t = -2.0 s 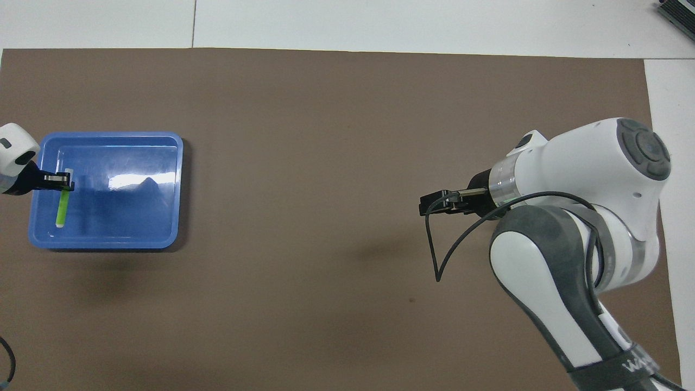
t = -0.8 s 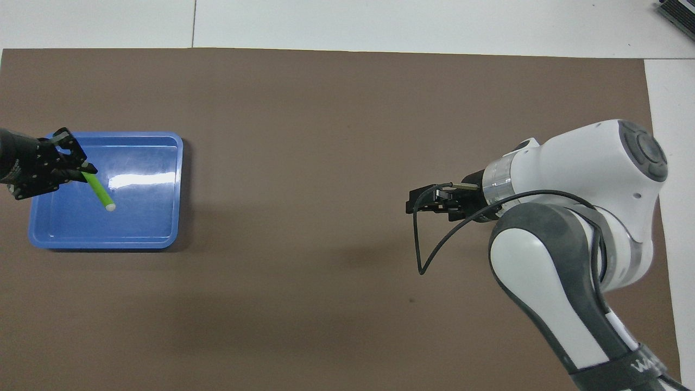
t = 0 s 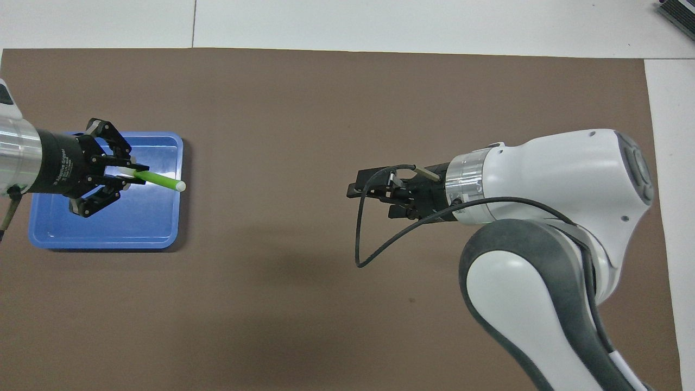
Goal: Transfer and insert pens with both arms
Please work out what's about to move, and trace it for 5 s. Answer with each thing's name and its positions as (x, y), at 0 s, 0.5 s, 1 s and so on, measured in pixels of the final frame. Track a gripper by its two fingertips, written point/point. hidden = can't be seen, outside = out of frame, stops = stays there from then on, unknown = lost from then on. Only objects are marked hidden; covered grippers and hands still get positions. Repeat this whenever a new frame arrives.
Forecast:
green pen: (152, 178) (186, 189) (208, 214) (212, 216) (212, 216) (212, 216) (212, 216) (212, 215) (213, 215) (215, 214) (248, 213)
robot's left gripper: (141, 168)/(138, 178) (184, 184)/(183, 195) (201, 208)/(200, 219) (201, 209)/(200, 220) (201, 209)/(200, 220) (201, 209)/(200, 219) (201, 209)/(200, 219) (200, 209)/(199, 219) (199, 208)/(198, 219) (198, 203)/(197, 224) (191, 185)/(189, 237)
robot's right gripper: (389, 212)/(351, 193) (314, 211)/(273, 185) (275, 213)/(232, 183) (243, 220)/(203, 198) (235, 212)/(211, 199) (234, 212)/(211, 199) (228, 215)/(210, 205) (224, 217)/(210, 210) (223, 216)/(214, 211) (224, 214)/(216, 210) (256, 212)/(246, 210)

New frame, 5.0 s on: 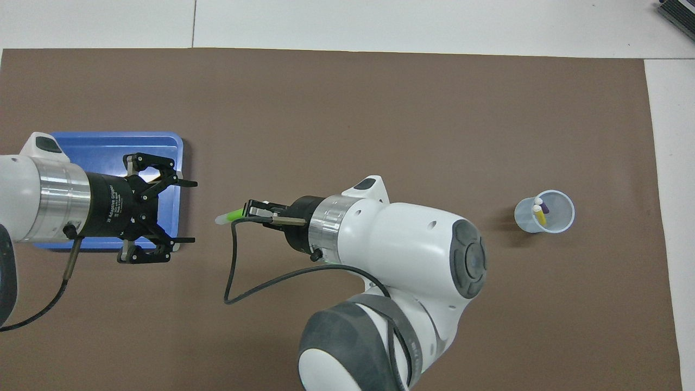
green pen: (249, 213) (354, 205) (501, 201) (567, 192) (551, 204) (544, 211) stops
robot's left gripper: (191, 185)/(189, 237) (161, 204)/(143, 245) (113, 231)/(80, 259) (61, 241)/(17, 253) (36, 210)/outside (37, 200)/outside (41, 184)/outside (43, 172)/outside (79, 169)/(22, 171) (97, 162)/(39, 161) (84, 156)/(23, 155)
robot's right gripper: (256, 212)/(247, 210) (354, 202)/(346, 204) (502, 194)/(495, 201) (571, 185)/(567, 193) (555, 196)/(551, 204) (567, 192)/(554, 215) (581, 177)/(558, 217) (578, 175)/(541, 207) (576, 168)/(534, 195) (577, 165)/(535, 190) (577, 176)/(533, 197)

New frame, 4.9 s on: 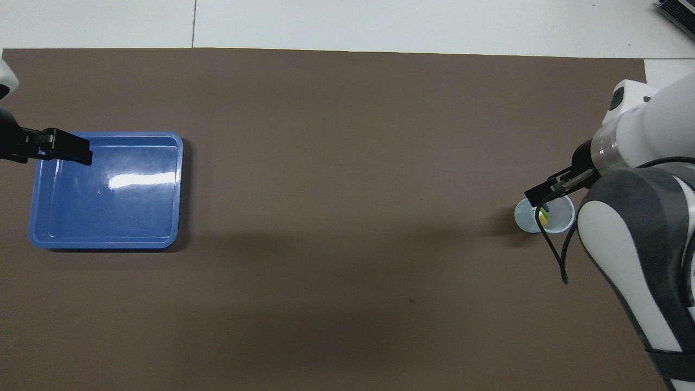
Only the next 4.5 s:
robot's right gripper: (577, 175)/(532, 196) (579, 174)/(534, 195) (581, 174)/(534, 193) (585, 171)/(536, 189) (587, 176)/(538, 193) (590, 180)/(540, 197) (601, 181)/(547, 192) (649, 180)/(591, 186) (670, 182)/(612, 184) (665, 180)/(607, 183)

